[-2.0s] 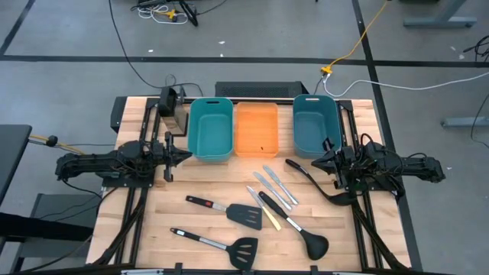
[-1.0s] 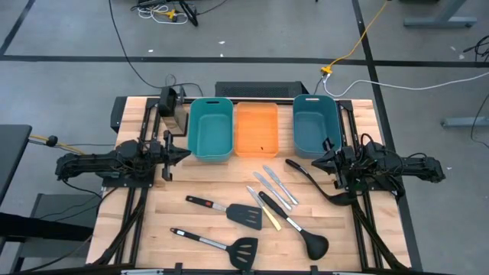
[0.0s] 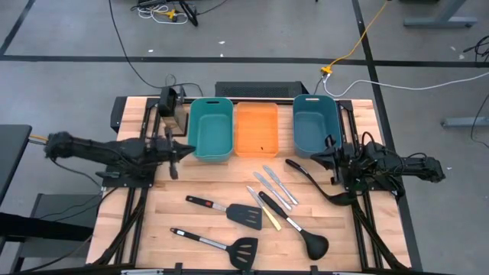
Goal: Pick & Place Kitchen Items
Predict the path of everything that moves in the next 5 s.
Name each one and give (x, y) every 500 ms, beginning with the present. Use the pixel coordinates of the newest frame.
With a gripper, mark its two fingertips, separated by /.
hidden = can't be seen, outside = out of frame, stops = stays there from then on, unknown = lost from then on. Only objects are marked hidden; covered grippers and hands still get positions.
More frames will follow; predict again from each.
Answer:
black slotted spatula with steel neck: (220, 245) (220, 245) (220, 245) (220, 245) (221, 245) (221, 245) (222, 237) (223, 224) (230, 175) (222, 115) (206, 96)
robot's left gripper: (197, 148)/(197, 149) (200, 182)/(200, 188) (197, 221)/(192, 234) (201, 233)/(195, 247) (202, 232)/(198, 245) (200, 238)/(198, 242) (198, 229)/(197, 234) (205, 215)/(204, 219) (210, 166)/(210, 171) (196, 96)/(195, 99) (188, 87)/(186, 90)

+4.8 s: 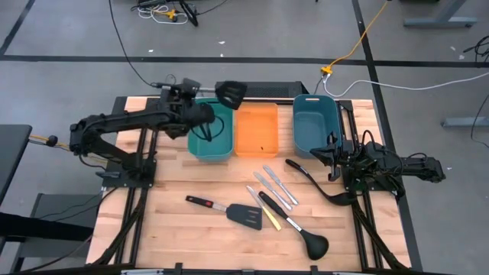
black slotted spatula with steel neck: (206, 91) (205, 104) (203, 115) (204, 119) (206, 122) stops
robot's left gripper: (188, 85)/(186, 89) (187, 92)/(184, 95) (191, 105)/(188, 107) (191, 110)/(187, 111) (195, 106)/(188, 111) (197, 107)/(194, 114) (204, 145)/(204, 145) (204, 149)/(204, 149) (203, 153)/(203, 153) stops
robot's right gripper: (310, 151)/(310, 151) (309, 152)/(309, 151) (309, 152)/(309, 152) (309, 152)/(309, 152) (309, 152)/(309, 152) (309, 153)/(309, 152) (309, 153)/(309, 152) (309, 153)/(309, 152) (308, 154)/(308, 153) (310, 154)/(310, 154) (290, 198)/(290, 198)

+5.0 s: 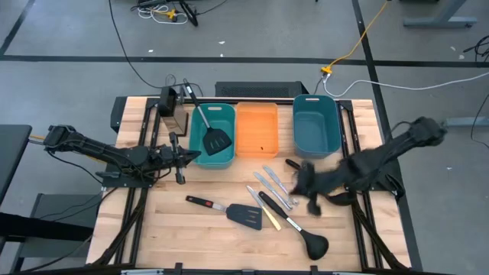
knife with cream handle: (264, 208) (264, 208) (264, 208) (264, 208) (263, 210) (261, 211) (260, 203) (260, 189) (273, 179) (287, 169) (284, 140)
robot's right gripper: (290, 198)/(290, 198) (272, 237)/(273, 231) (270, 229)/(275, 222) (274, 226)/(279, 219) (275, 227)/(278, 221) (275, 226)/(278, 223) (275, 223)/(277, 219) (277, 204)/(279, 200) (288, 193)/(287, 188) (294, 179)/(293, 175) (283, 153)/(284, 149)

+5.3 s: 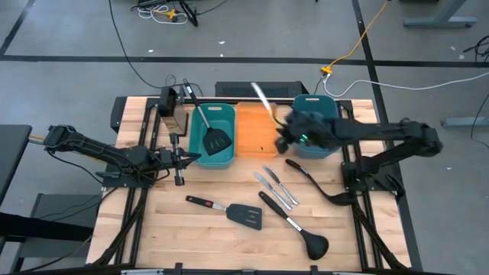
knife with cream handle: (267, 105) (253, 118) (254, 123) (254, 126) (253, 129) stops
robot's right gripper: (276, 129)/(279, 127) (256, 138)/(259, 136) (262, 144)/(265, 142) (260, 144)/(263, 142) (259, 145)/(262, 143) (258, 142)/(263, 140) (251, 129)/(253, 125) (296, 151)/(296, 151) (295, 153)/(295, 153) (300, 176)/(304, 171) (305, 188)/(312, 180)

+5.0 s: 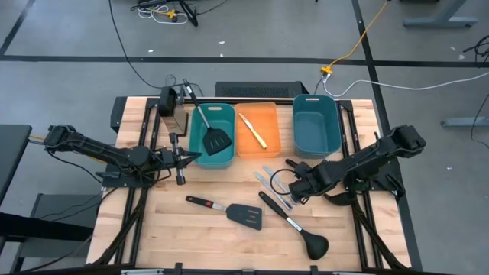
black ladle: (322, 186) (322, 186) (317, 187) (309, 168) (301, 149) (308, 118) (311, 114) (311, 117) (309, 121) (306, 124) (308, 125)
robot's right gripper: (305, 188)/(312, 180) (310, 190)/(316, 184) (310, 186)/(311, 184) (300, 189)/(301, 187) (283, 156)/(284, 155) (306, 110)/(308, 109) (304, 113)/(306, 113) (305, 115)/(306, 115) (303, 116)/(305, 116) stops

